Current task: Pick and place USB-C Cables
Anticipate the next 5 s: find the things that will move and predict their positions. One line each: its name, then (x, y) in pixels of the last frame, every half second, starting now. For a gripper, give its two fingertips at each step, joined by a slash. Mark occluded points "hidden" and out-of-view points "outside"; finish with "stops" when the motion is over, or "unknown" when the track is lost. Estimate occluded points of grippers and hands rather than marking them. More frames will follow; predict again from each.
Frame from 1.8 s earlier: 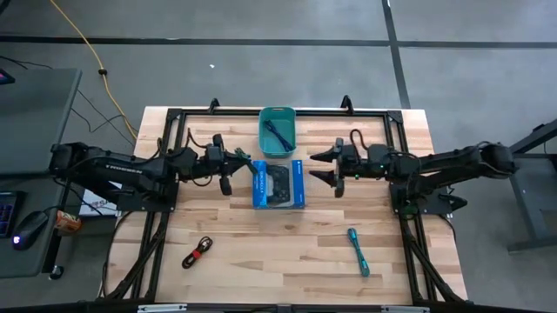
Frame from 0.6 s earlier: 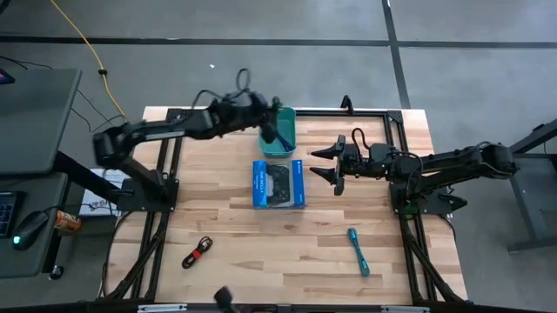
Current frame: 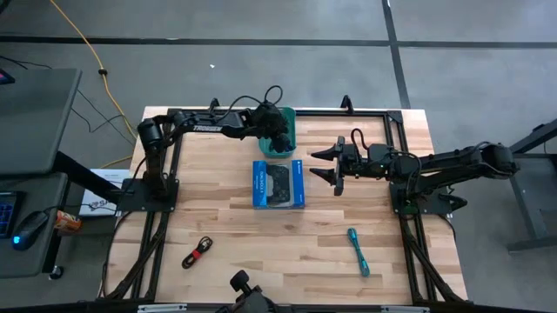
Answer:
robot's left gripper: (282, 131)/(282, 131) (280, 131)/(281, 132) (276, 126)/(280, 132) (278, 111)/(283, 120) (274, 152)/(276, 163) (259, 168)/(259, 180) stops
robot's right gripper: (309, 169)/(311, 156) (309, 169)/(311, 156) (309, 170)/(311, 157) (309, 172)/(311, 159) (309, 172)/(311, 159) (309, 171)/(311, 158) (309, 171)/(311, 158) (309, 171)/(311, 158) (312, 191)/(309, 178) (343, 231)/(348, 222) (354, 247)/(364, 239)

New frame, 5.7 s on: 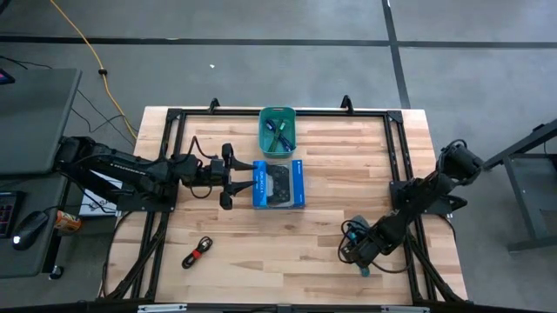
teal bundled cable: (359, 252) (363, 249) (364, 247) (346, 240) (306, 210) (288, 185) (288, 171) (289, 157) (281, 147) (273, 140) (275, 141)
robot's right gripper: (352, 249)/(362, 242) (357, 244)/(361, 241) (360, 243)/(362, 242) (356, 239)/(356, 239) (295, 214)/(295, 213) (284, 174)/(284, 174) (287, 173)/(287, 173) (287, 164)/(287, 163) (276, 128)/(276, 127) (270, 130)/(270, 130) (277, 130)/(277, 130)

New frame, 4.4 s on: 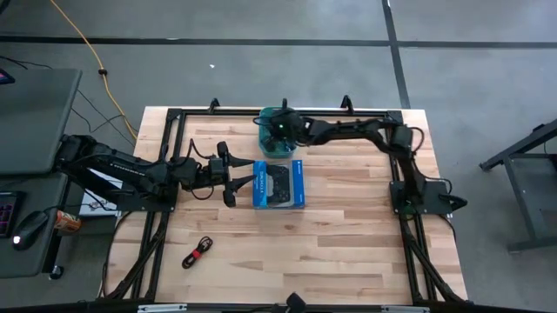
robot's right gripper: (269, 129)/(269, 129) (276, 129)/(277, 129) (276, 132)/(279, 130) (276, 132)/(279, 130) (274, 134)/(280, 129) (273, 135)/(281, 130) (273, 134)/(281, 128) (278, 136)/(284, 129) (294, 165)/(298, 155) (315, 175)/(319, 164) (312, 190)/(312, 178)

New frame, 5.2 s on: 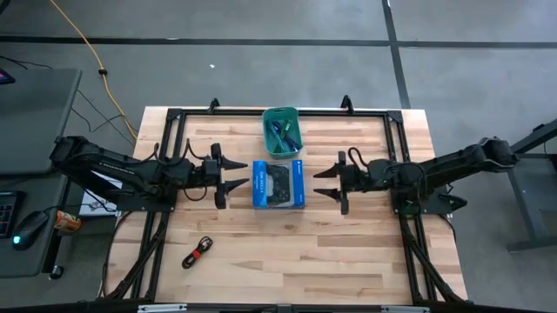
robot's left gripper: (248, 167)/(249, 179) (248, 166)/(249, 178) (248, 166)/(249, 178) (248, 166)/(249, 178) (248, 166)/(249, 178) (248, 166)/(249, 178) (248, 168)/(249, 180) (228, 186)/(231, 195) (193, 232)/(199, 241) (192, 252)/(198, 261) (192, 249)/(198, 257)

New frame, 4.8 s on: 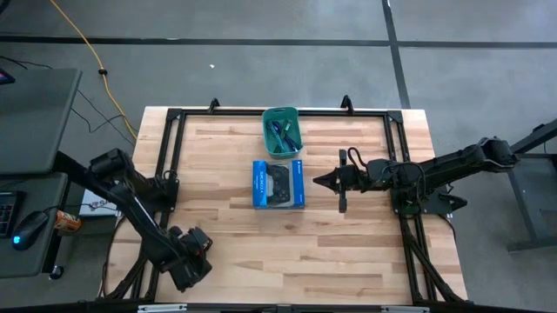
black cable with red strap: (198, 252) (198, 252) (207, 249) (233, 231) (264, 196) (263, 180) (263, 180) (267, 180) (277, 182) stops
robot's left gripper: (192, 249)/(198, 258) (192, 249)/(198, 258) (197, 253)/(197, 254) (231, 228)/(231, 229) (274, 195)/(274, 196) (267, 181)/(267, 181) (267, 180)/(267, 181) (271, 181)/(271, 182) (281, 185)/(281, 186) (283, 187)/(283, 188) (283, 186)/(283, 190)
robot's right gripper: (313, 181)/(313, 181) (313, 181)/(313, 181) (313, 181)/(313, 181) (313, 181)/(313, 181) (313, 182)/(313, 182) (313, 182)/(313, 182) (312, 182)/(312, 182) (294, 188)/(294, 179) (272, 194)/(274, 173) (270, 191)/(273, 173) (272, 181)/(272, 179)

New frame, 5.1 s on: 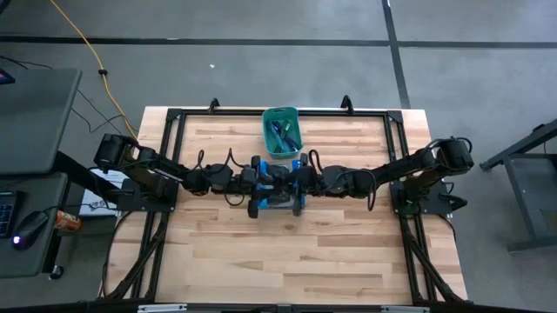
black cable with red strap: (279, 183) (294, 177) (306, 177) (312, 170) (286, 141) (278, 138) (279, 141) stops
robot's left gripper: (283, 186)/(283, 191) (266, 175)/(266, 188) (247, 171)/(247, 185) stops
robot's right gripper: (272, 182)/(272, 179) (290, 175)/(290, 174) (311, 176)/(312, 174) (312, 166)/(312, 165) (282, 131)/(283, 130) (276, 131)/(277, 130) (278, 137)/(280, 136) (278, 138)/(281, 136) (278, 138)/(281, 136) (275, 141)/(283, 135) (276, 134)/(285, 126)

